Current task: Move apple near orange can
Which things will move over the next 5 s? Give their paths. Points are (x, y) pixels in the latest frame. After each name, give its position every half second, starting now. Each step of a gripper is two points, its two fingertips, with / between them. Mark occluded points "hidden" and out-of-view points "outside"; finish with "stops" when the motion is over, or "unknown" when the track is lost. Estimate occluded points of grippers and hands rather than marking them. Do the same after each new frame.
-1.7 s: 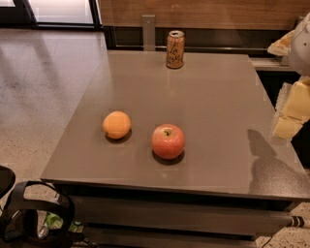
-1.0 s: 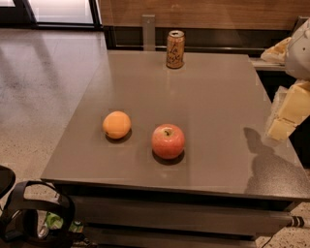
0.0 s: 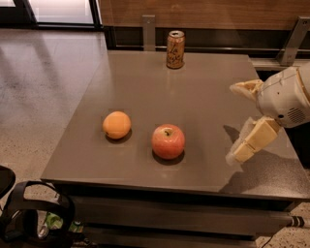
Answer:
robot gripper: (231, 88)/(229, 161) (225, 88)/(222, 164) (216, 90)/(213, 166) (203, 93)/(200, 166) (193, 96)/(190, 167) (186, 100)/(183, 169) (179, 104)/(177, 172) (170, 110)/(168, 168) (164, 118)/(162, 158) (161, 122)/(160, 155) (160, 123)/(159, 156)

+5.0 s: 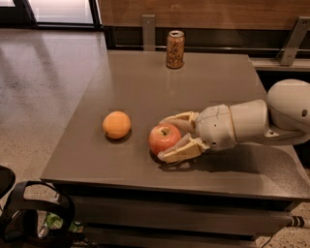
red apple: (165, 140) (181, 118) (198, 95) (215, 79) (227, 69) (231, 61) (223, 58) (215, 59) (209, 61) (200, 63) (196, 64)
robot gripper: (160, 123)/(159, 156) (178, 102)/(174, 131) (197, 80)/(189, 106) (217, 65)/(204, 86) (230, 56)/(215, 74) (234, 50)/(219, 66) (226, 47)/(211, 63) (218, 48)/(204, 64) (212, 50)/(198, 66) (203, 52)/(189, 68) (199, 53)/(186, 69)

